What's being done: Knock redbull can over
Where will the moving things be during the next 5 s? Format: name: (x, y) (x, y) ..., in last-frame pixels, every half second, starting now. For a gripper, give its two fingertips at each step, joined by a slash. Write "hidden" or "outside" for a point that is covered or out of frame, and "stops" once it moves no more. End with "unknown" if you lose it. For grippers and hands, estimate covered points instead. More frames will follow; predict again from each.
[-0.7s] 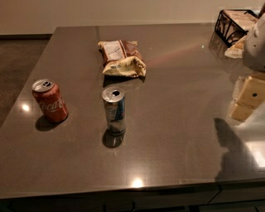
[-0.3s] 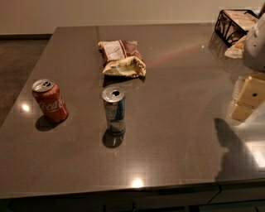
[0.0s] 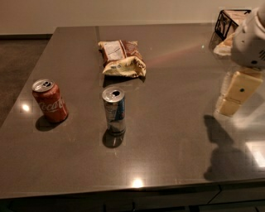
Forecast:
blue and silver Red Bull can: (115, 111) (115, 111) (115, 111) (115, 111) (115, 111) (115, 111) (115, 111) (118, 106) (132, 100) (148, 95) (156, 94)
robot gripper with cream fingers: (221, 116)/(215, 51) (186, 115)/(185, 53) (154, 118)/(156, 56) (132, 125)/(133, 61) (120, 126)/(121, 71) (114, 123)/(114, 83) (108, 119)/(108, 94) (112, 111)/(113, 91) (126, 103)/(126, 87) (142, 99)/(141, 84) (149, 98)/(148, 84)

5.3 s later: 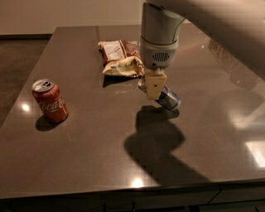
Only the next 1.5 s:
blue and silver Red Bull can: (159, 94) (159, 97) (158, 101) (157, 104)
robot gripper with cream fingers: (153, 98)/(151, 84) (151, 104)/(149, 89) (148, 110)/(147, 93) (147, 115)/(146, 96)

